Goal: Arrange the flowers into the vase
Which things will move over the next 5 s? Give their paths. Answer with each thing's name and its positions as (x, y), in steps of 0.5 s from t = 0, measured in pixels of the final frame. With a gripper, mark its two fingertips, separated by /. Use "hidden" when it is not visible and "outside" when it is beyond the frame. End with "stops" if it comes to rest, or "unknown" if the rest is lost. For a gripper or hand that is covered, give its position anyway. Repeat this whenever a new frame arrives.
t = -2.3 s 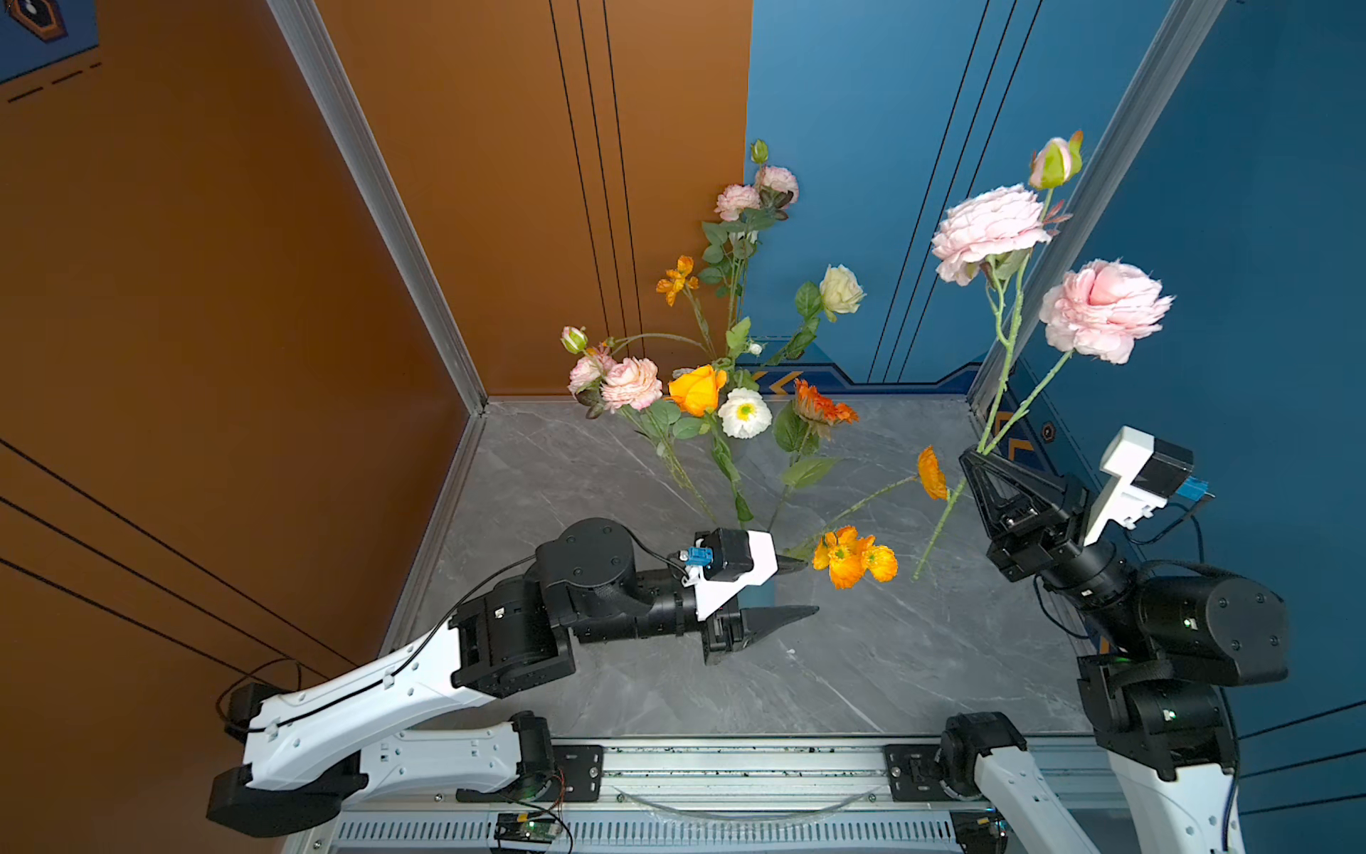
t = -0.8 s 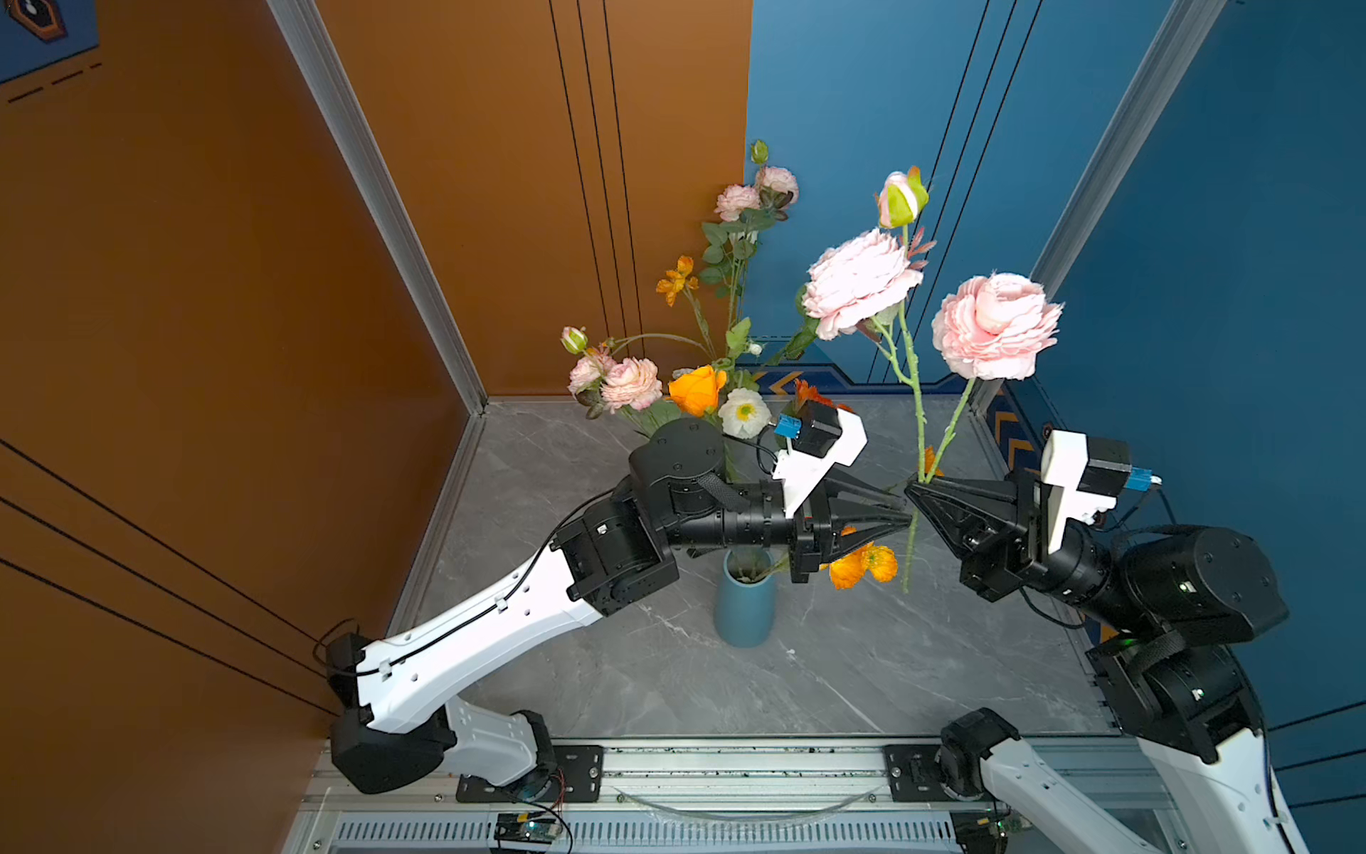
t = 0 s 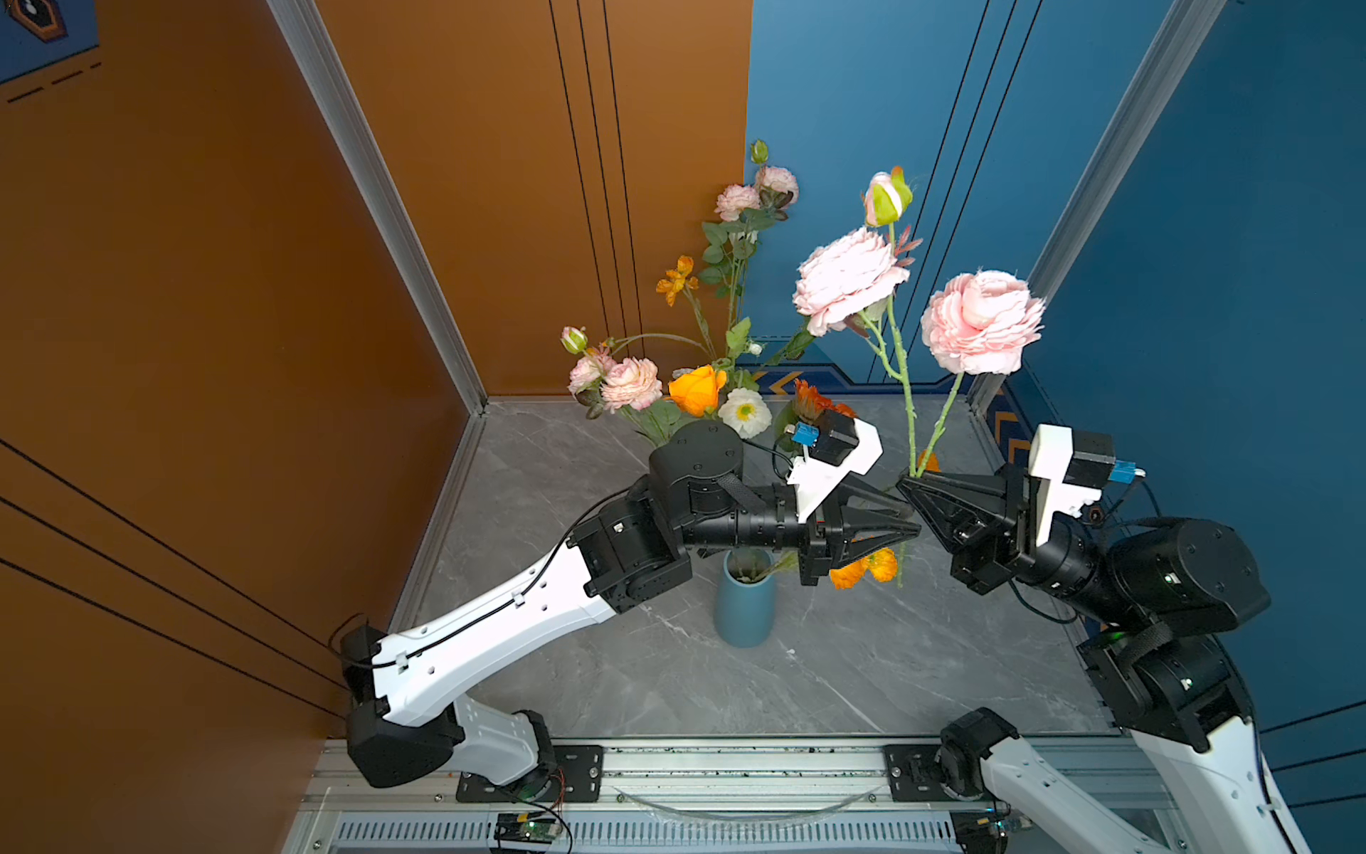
large pink peony stem: (913, 327) (912, 327) (911, 327) (913, 331) (909, 331) (908, 330) (871, 304) (737, 263) (678, 360) (720, 435) (717, 463)
robot's left gripper: (910, 508)/(916, 528) (904, 509)/(911, 531) (901, 503)/(908, 524) (896, 493)/(904, 514) (907, 494)/(914, 512) (912, 500)/(914, 506) (912, 466)/(915, 471) (846, 384)/(850, 389) (722, 463)/(725, 467) (749, 525)/(751, 529) (753, 537)/(755, 541)
robot's right gripper: (898, 478)/(899, 473) (896, 478)/(897, 474) (897, 477)/(898, 472) (897, 479)/(898, 474) (893, 480)/(894, 476) (893, 477)/(895, 473) (895, 525)/(923, 454) (895, 527)/(932, 463) (907, 520)/(955, 471) (914, 570)/(967, 542) (851, 607)/(886, 581)

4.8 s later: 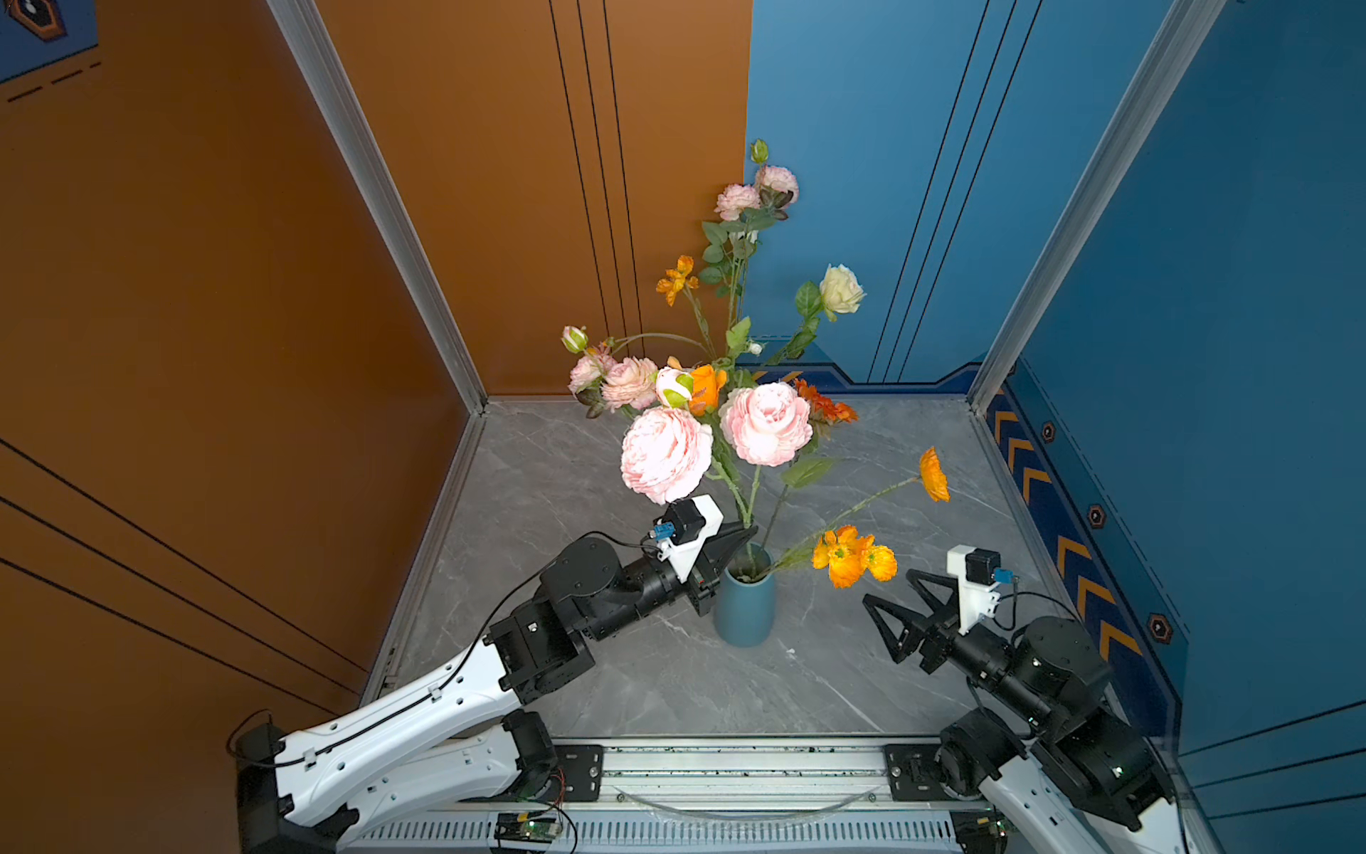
large pink peony stem: (719, 448) (714, 484) (736, 542) (779, 570) (780, 568) (783, 568) (783, 566) (799, 560) (816, 554) (859, 509) (907, 455)
teal vase: (745, 596) (745, 596) (745, 596) (745, 596) (744, 596) (743, 596) (743, 596) (767, 600) (793, 605) (827, 585) (862, 557)
orange poppy stem: (860, 534) (862, 529) (862, 532) (860, 516) (855, 508) (845, 490) (841, 483) (861, 476) (884, 469) (943, 431) (1012, 384)
small pink rose spray: (638, 401) (638, 401) (638, 401) (638, 401) (639, 401) (640, 399) (640, 399) (649, 402) (658, 405) (715, 344) (783, 267)
yellow-orange rose: (704, 410) (704, 410) (701, 410) (698, 410) (698, 410) (698, 410) (698, 410) (707, 408) (717, 406) (777, 353) (850, 288)
red-orange gerbera: (807, 433) (803, 432) (804, 431) (804, 431) (800, 431) (799, 431) (794, 427) (798, 420) (802, 412) (844, 371) (896, 322)
robot's left gripper: (753, 525)/(756, 529) (745, 557)/(747, 560) (729, 547)/(753, 576) (701, 559)/(742, 612) (682, 585)/(718, 641) (683, 588)/(719, 644) (684, 589)/(720, 645) (684, 589)/(720, 645) (696, 580)/(731, 640) (729, 576)/(760, 638) (738, 570)/(768, 633)
robot's right gripper: (865, 598)/(906, 575) (827, 618)/(857, 584) (780, 646)/(810, 596) (753, 623)/(793, 577) (732, 594)/(774, 551) (723, 583)/(764, 541) (718, 583)/(758, 543) (724, 578)/(755, 545) (752, 582)/(786, 547) (822, 556)/(861, 527) (845, 519)/(885, 488)

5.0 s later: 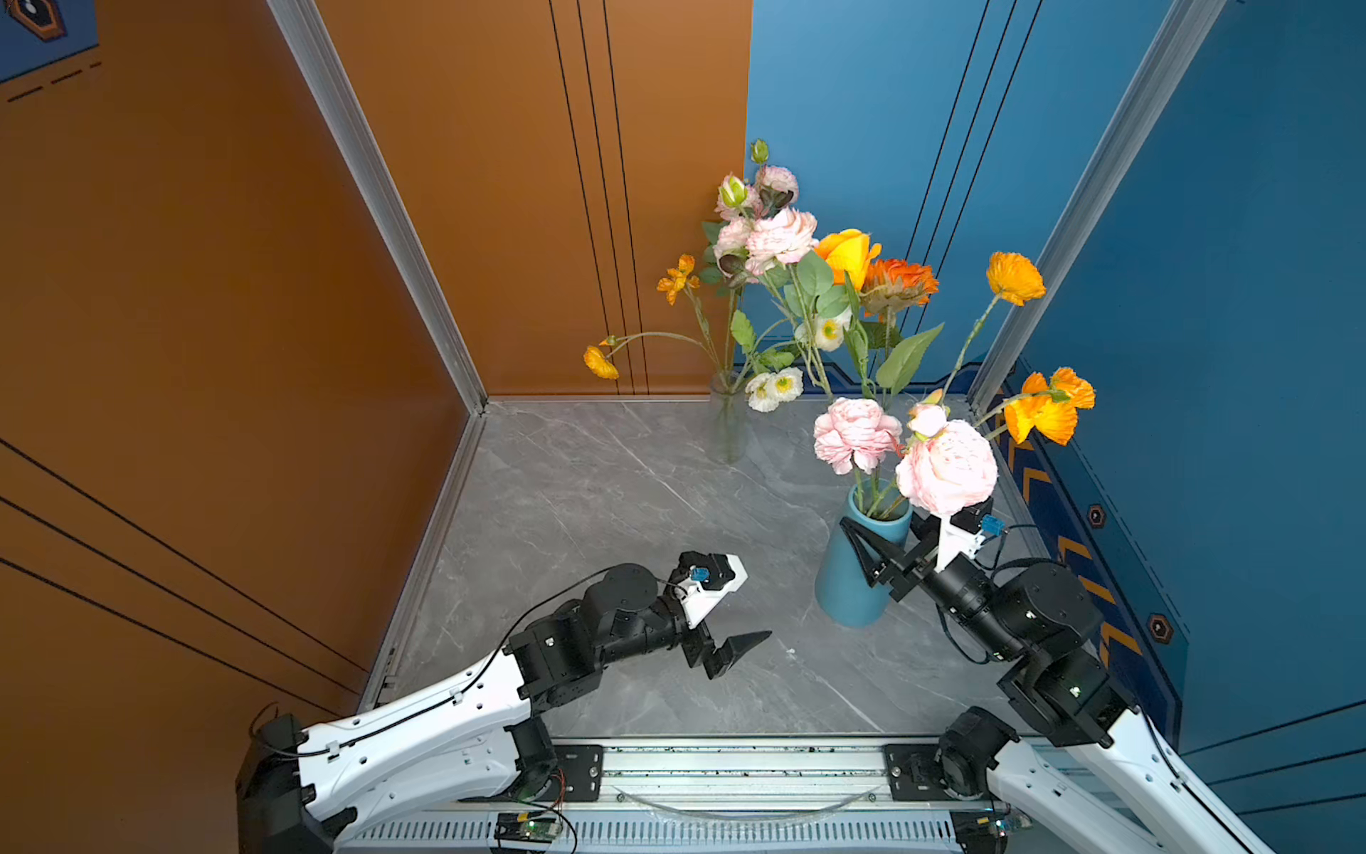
large pink peony stem: (907, 455) (915, 453) (922, 450) (978, 322) (1020, 344) (943, 351) (931, 353) (932, 354) (936, 352) (934, 354) (925, 359)
teal vase: (862, 557) (883, 548) (903, 538) (931, 465) (924, 433) (885, 436) stops
orange poppy stem: (1012, 384) (1035, 390) (1059, 395) (1112, 301) (1114, 320) (1011, 316) (1010, 334) (1010, 339) stops
small pink rose spray: (783, 267) (780, 269) (777, 271) (913, 196) (1016, 205) (897, 228) (875, 230) (883, 234) (886, 233) (878, 235) (858, 241)
yellow-orange rose: (850, 288) (851, 284) (852, 280) (982, 218) (1052, 231) (930, 248) (912, 251) (924, 254) (928, 254) (922, 255) (905, 257)
red-orange gerbera: (896, 322) (901, 313) (905, 303) (1016, 250) (1065, 271) (955, 278) (937, 275) (947, 280) (951, 280) (946, 279) (932, 278)
robot's left gripper: (738, 570)/(768, 633) (739, 570)/(769, 634) (755, 557)/(783, 622) (758, 553)/(785, 615) (756, 535)/(782, 593) (765, 514)/(792, 569) (767, 515)/(793, 567) stops
robot's right gripper: (845, 519)/(884, 488) (882, 518)/(926, 486) (871, 490)/(923, 464) (927, 410)/(976, 407) (925, 387)/(965, 382) (875, 396)/(910, 386) (872, 390)/(907, 381) (879, 388)/(914, 381) stops

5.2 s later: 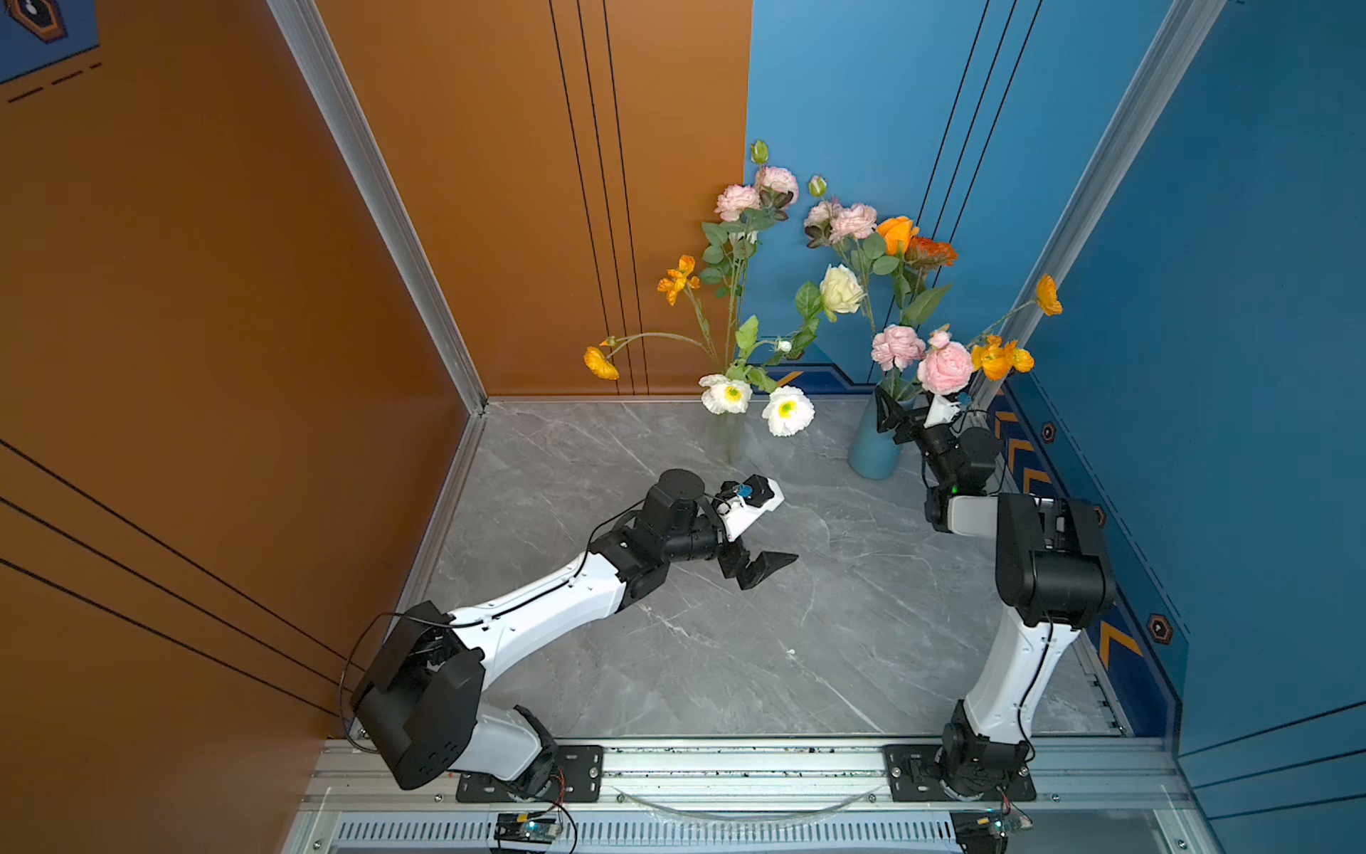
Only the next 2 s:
robot's left gripper: (770, 502)/(794, 555) (721, 488)/(758, 534) (510, 540)/(569, 532) (518, 542)/(571, 534) (532, 512)/(584, 508)
robot's right gripper: (879, 387)/(924, 378) (870, 467)/(916, 461) (898, 515)/(956, 524) (886, 527)/(940, 531) (883, 509)/(937, 513)

